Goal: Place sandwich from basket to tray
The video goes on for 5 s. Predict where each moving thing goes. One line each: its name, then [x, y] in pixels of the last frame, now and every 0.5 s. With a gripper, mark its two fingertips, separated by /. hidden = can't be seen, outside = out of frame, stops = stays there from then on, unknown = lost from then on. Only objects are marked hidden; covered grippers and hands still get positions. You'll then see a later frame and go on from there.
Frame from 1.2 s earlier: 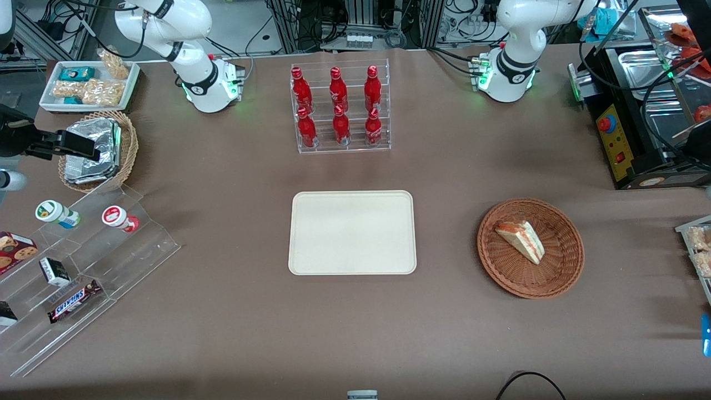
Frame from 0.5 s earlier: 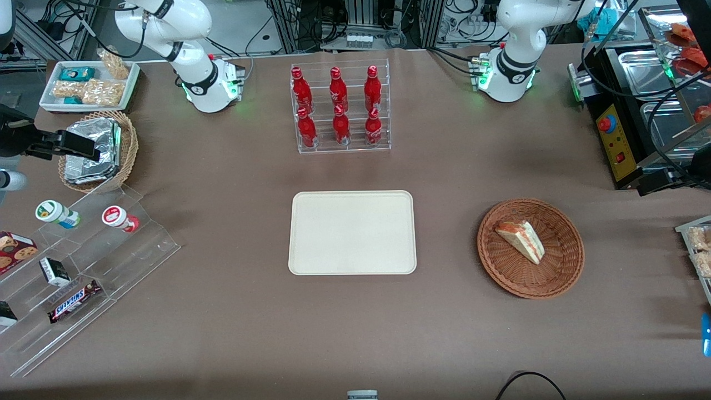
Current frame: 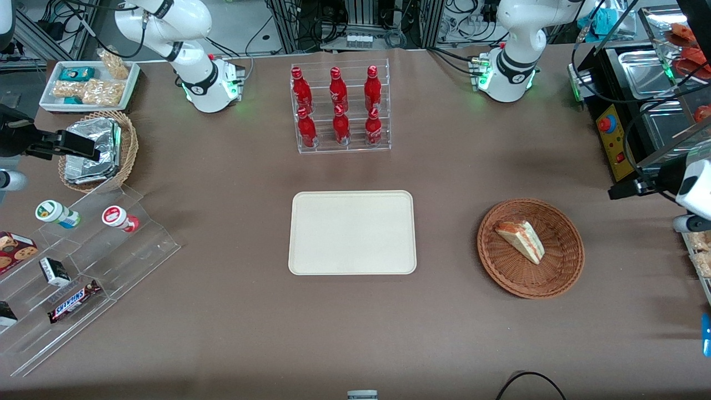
triangular sandwich: [521, 240] [521, 240] [521, 240] [521, 240] [521, 240] [521, 240] [513, 236] [495, 231] [408, 225] [354, 222] [350, 217]
gripper: [611, 195]/[651, 186] [595, 210]/[630, 197] [563, 236]/[587, 215] [533, 246]/[554, 224] [523, 255]/[539, 230] [514, 249]/[529, 226] [519, 243]/[524, 235] [497, 226]/[501, 222] [390, 215]/[394, 214] [352, 212]/[357, 211] [341, 209]/[360, 207]

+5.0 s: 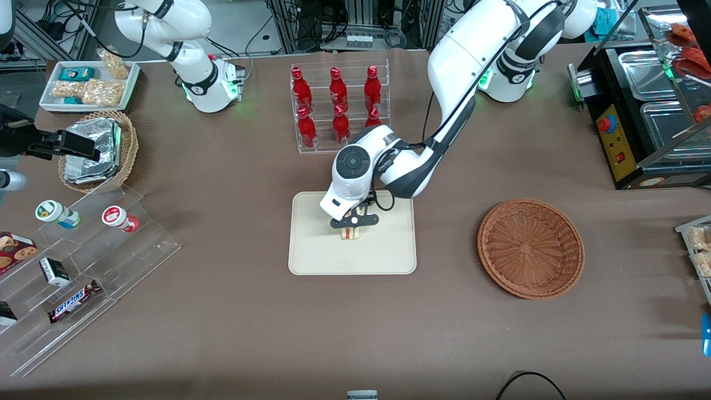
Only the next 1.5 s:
gripper: [342, 209]/[359, 207] [368, 225]/[401, 217] [481, 193]/[522, 183] [634, 142]/[683, 134]

